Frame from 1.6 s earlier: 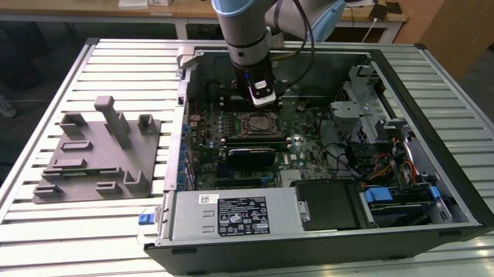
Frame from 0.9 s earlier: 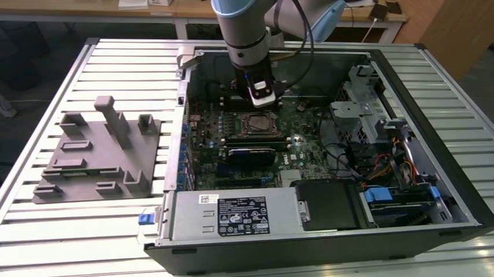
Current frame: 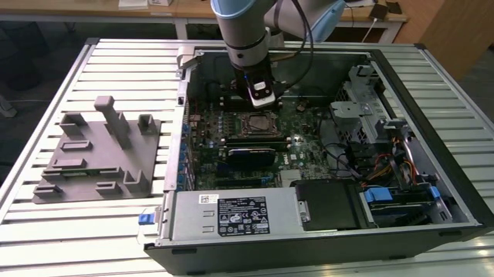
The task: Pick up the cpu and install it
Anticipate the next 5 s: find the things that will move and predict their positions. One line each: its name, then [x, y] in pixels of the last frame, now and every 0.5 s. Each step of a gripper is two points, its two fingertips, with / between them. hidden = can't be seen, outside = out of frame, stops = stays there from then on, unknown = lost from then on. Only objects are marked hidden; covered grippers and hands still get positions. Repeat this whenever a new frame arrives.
gripper: [261, 112]/[261, 112] [261, 112]/[261, 112] [261, 112]/[261, 112] [261, 112]/[261, 112] [262, 111]/[261, 111] [262, 109]/[261, 109] [262, 108]/[262, 108] [262, 108]/[262, 108] [262, 105]/[262, 105] stops

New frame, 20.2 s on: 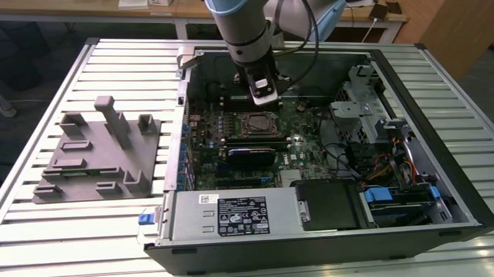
gripper: [268, 105]/[267, 105] [268, 105]/[267, 105] [268, 107]/[267, 107] [265, 110]/[265, 110] [261, 112]/[261, 112] stops

